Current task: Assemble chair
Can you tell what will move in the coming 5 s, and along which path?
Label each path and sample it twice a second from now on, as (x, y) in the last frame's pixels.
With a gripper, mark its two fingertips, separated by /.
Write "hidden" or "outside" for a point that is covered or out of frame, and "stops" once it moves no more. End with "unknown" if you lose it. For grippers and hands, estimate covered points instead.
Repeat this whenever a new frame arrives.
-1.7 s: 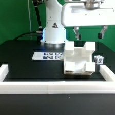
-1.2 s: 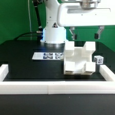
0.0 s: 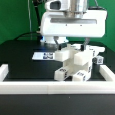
gripper: (61, 50)/(81, 51) (58, 52)/(78, 53) (57, 52)/(78, 53) (65, 44)/(85, 44) (79, 37)/(98, 37) (83, 37)/(101, 36) (89, 39)/(105, 39) (93, 42)/(109, 42) (96, 43)/(111, 43) (97, 44)/(112, 44) (97, 46)/(110, 45)

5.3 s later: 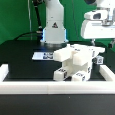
white chair assembly: (77, 61) (77, 62) (76, 62) (73, 63) (71, 63) stops
white cube nut with tags: (99, 60) (99, 60) (99, 60) (99, 60) (99, 60) (99, 60) (99, 60) (99, 60) (99, 60) (98, 60) (98, 50)
gripper: (96, 49)/(109, 48) (94, 49)/(107, 48) (91, 49)/(105, 49) (87, 49)/(101, 49) (90, 49)/(104, 49) (93, 53)/(107, 53) (93, 57)/(107, 57) (93, 58)/(106, 58) (96, 59)/(104, 59) (97, 59)/(103, 59) (96, 50)/(103, 50)

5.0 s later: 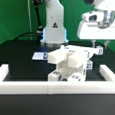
white cube nut with tags: (98, 50) (97, 43) (94, 39) (90, 36) (86, 34) (83, 35) (80, 37) (79, 39) (79, 42) (80, 43) (80, 44)
gripper: (96, 50)/(103, 50) (95, 40)/(101, 40) (92, 38)/(99, 38) (86, 33)/(93, 32) (84, 31)/(91, 31) (82, 31)/(89, 31) (76, 34)/(83, 34) (76, 35)/(83, 35) (77, 39)/(84, 39) (77, 42)/(85, 41) (78, 41)/(85, 41)

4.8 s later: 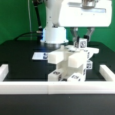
gripper: (78, 42)/(85, 41) (78, 41)/(85, 41) (78, 41)/(86, 41) (78, 42)/(85, 41) (78, 41)/(85, 41) (80, 43)/(87, 42) (79, 43)/(86, 43) (78, 43)/(85, 43) (78, 43)/(85, 43) (77, 43)/(86, 43) (77, 43)/(86, 44)

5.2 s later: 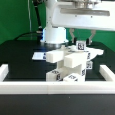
gripper: (77, 43)/(86, 44) (78, 43)/(86, 44) (74, 42)/(92, 45) (73, 43)/(94, 44) (74, 45)/(91, 45) (74, 45)/(88, 44) (76, 46)/(86, 45) (78, 45)/(84, 45) (77, 45)/(85, 45) (77, 45)/(86, 45) (77, 45)/(86, 46)

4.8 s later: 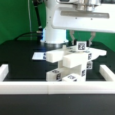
gripper: (77, 45)/(86, 46) (78, 45)/(87, 46) (79, 44)/(88, 46) (73, 44)/(93, 46) (74, 45)/(94, 46) (74, 46)/(92, 45) (77, 46)/(87, 45) (78, 46)/(86, 46) (78, 45)/(87, 46) (79, 45)/(88, 46) (80, 45)/(88, 46)

